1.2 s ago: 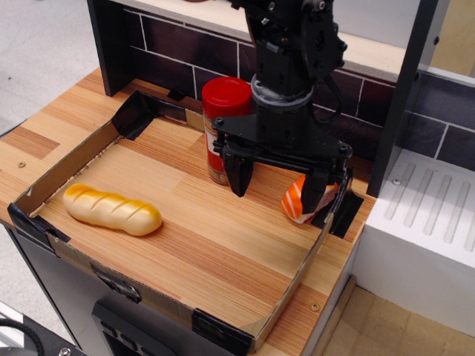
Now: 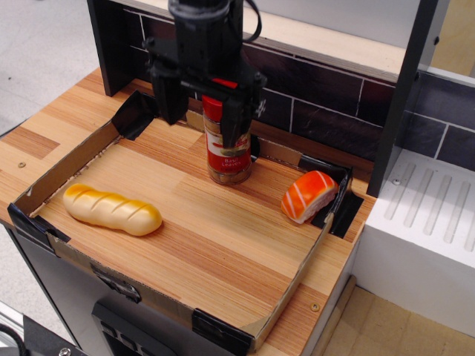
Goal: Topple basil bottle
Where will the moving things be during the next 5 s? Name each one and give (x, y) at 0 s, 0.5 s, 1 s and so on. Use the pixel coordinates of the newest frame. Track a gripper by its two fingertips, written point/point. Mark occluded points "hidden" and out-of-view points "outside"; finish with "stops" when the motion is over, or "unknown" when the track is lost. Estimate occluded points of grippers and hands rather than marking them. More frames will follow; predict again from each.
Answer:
red-capped basil bottle: (228, 133) (228, 132) (227, 130) (227, 129) (226, 130) (227, 130) (223, 135) (219, 144) (225, 165) (234, 180) (236, 190)
black robot gripper: (171, 124)/(230, 147) (179, 116)/(238, 137) (187, 107)/(246, 126) (188, 99)/(248, 117) (191, 105)/(250, 119) (194, 108)/(251, 120) (189, 122)/(249, 132) (184, 146)/(248, 154) (188, 197)/(249, 201) (198, 222)/(260, 224) (200, 222)/(264, 226)

